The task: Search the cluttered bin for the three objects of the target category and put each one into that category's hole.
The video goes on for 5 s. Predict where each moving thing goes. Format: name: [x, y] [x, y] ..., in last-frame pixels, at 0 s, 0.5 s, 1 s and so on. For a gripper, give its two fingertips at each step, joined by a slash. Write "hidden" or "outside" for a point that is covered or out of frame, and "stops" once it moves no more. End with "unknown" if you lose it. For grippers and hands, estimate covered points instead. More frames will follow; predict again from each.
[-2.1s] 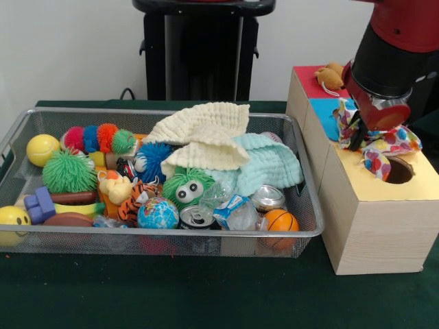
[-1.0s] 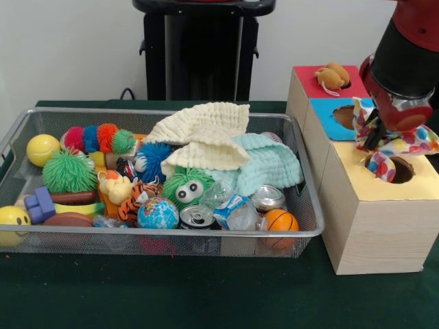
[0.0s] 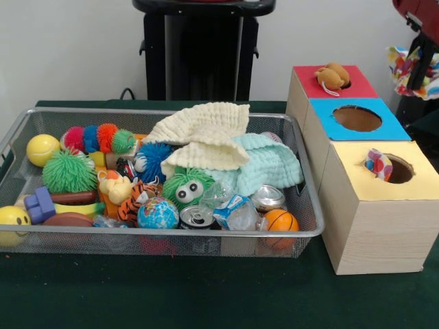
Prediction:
crumpled polka-dot paper: [423, 75] [413, 106] [397, 115] [386, 126] [376, 144] [364, 162] stops
gripper: [404, 79]/[404, 79] [395, 111]/[395, 111] [371, 126]/[371, 126] [357, 126]/[357, 126] [346, 147]/[346, 147] [334, 175]/[324, 157] [334, 177]/[323, 156] [343, 160]/[331, 140] [380, 95]/[365, 79] [390, 46]/[374, 34] [347, 52]/[336, 41]

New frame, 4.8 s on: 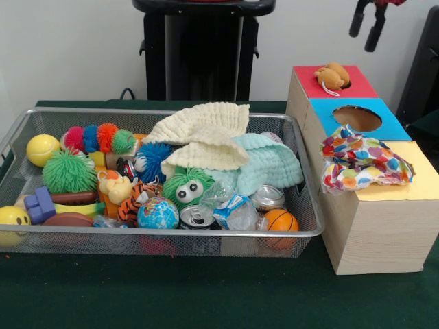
gripper: [362, 48]/[349, 37] [325, 53]/[321, 47] [317, 48]/[317, 48] [323, 58]/[323, 58] [320, 70]/[320, 70] [321, 80]/[321, 80] [323, 105]/[323, 105] [324, 105]/[324, 105] [335, 89]/[335, 89] [337, 31]/[337, 31] [314, 31]/[314, 31]

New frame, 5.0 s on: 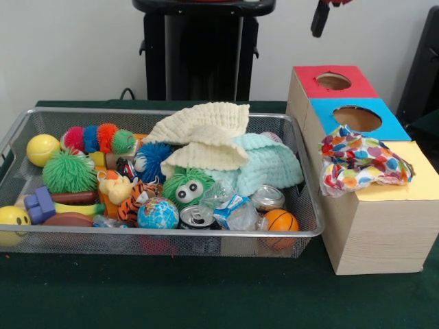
crumpled polka-dot paper: [364, 162] [364, 162] [364, 162] [364, 162] [374, 174] [379, 188] [382, 195] [379, 200] [366, 313] [366, 317] [366, 317]
gripper: [314, 31]/[314, 31] [307, 78]/[307, 78] [320, 118]/[320, 118] [331, 132]/[331, 132] [340, 153]/[340, 153] [348, 171]/[348, 171] [358, 166]/[345, 148] [359, 150]/[346, 133] [358, 140]/[345, 123] [360, 129]/[346, 112] [312, 135]/[303, 117]

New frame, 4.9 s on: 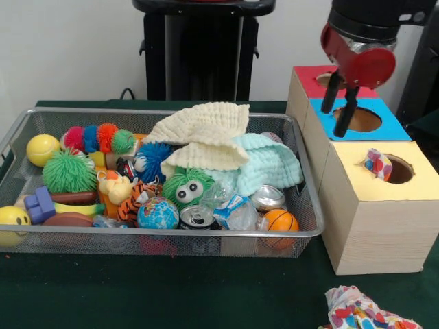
crumpled polka-dot paper: [366, 317] [366, 317] [366, 317] [366, 317] [366, 317] [366, 317] [366, 317] [366, 317] [364, 318] [354, 321] [339, 324]
gripper: [319, 133]/[309, 115] [282, 174]/[275, 152] [302, 235]/[293, 210] [320, 263]/[309, 236] [333, 269]/[319, 241] [331, 266]/[317, 236] [339, 285]/[324, 255] [361, 291]/[346, 263] [371, 295]/[356, 267] [357, 309]/[344, 281] [330, 314]/[324, 296]

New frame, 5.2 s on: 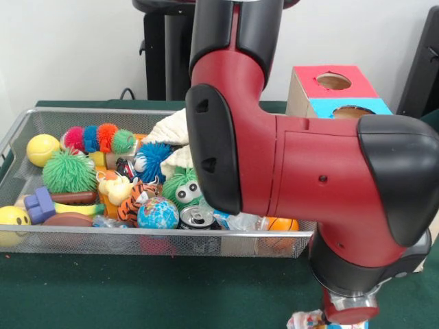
crumpled polka-dot paper: [329, 326] [336, 324] [337, 319] stops
gripper: [324, 309]/[324, 309] [337, 312]/[337, 312] [350, 281]/[350, 281] [374, 170]/[374, 170] [312, 125]/[311, 123] [273, 151]/[262, 129] [279, 188]/[266, 163] [302, 245]/[286, 216] [313, 286]/[296, 258] [325, 298]/[306, 268] [359, 306]/[338, 274]

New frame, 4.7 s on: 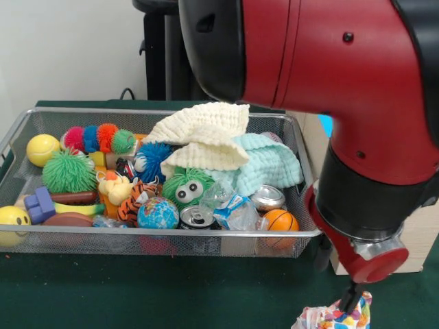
crumpled polka-dot paper: [337, 319] [337, 319] [335, 319] [327, 325] [325, 327] [324, 327] [324, 327] [342, 296] [367, 233] [361, 167] [338, 147]
gripper: [338, 299]/[318, 269] [367, 312]/[346, 279] [363, 325]/[345, 293] [341, 328]/[326, 298] outside/[318, 313] outside/[323, 328] outside [328, 308]/[328, 308] [364, 215]/[364, 215] [350, 148]/[350, 148] [321, 134]/[321, 134]

